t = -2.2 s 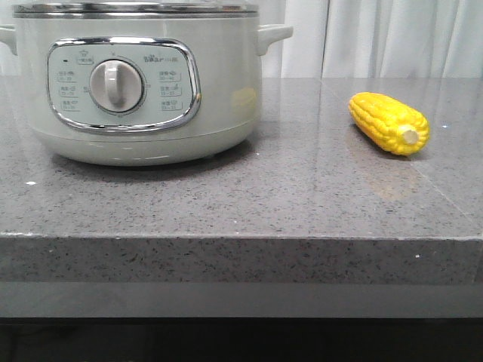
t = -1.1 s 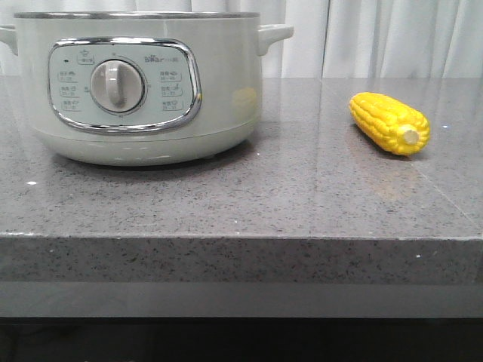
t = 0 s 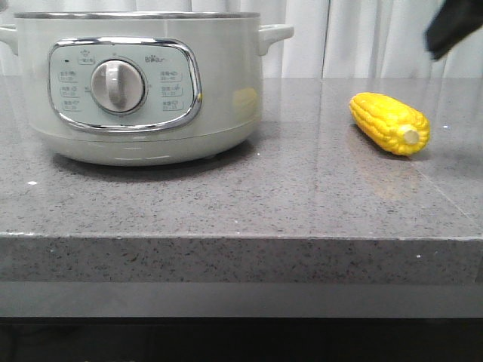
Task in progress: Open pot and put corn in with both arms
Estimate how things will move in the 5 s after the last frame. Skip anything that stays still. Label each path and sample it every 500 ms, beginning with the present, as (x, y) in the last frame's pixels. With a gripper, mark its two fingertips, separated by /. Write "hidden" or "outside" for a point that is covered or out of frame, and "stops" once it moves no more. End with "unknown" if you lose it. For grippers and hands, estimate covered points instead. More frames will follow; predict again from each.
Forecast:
yellow corn cob: (388, 124) (388, 124) (395, 99) hidden hidden hidden hidden hidden hidden hidden hidden
robot's right gripper: (458, 40)/outside (377, 102)/(428, 112) (383, 91)/(413, 98) outside (155, 29)/(187, 36) (152, 36)/(191, 43) (170, 34)/(175, 35) outside outside outside outside

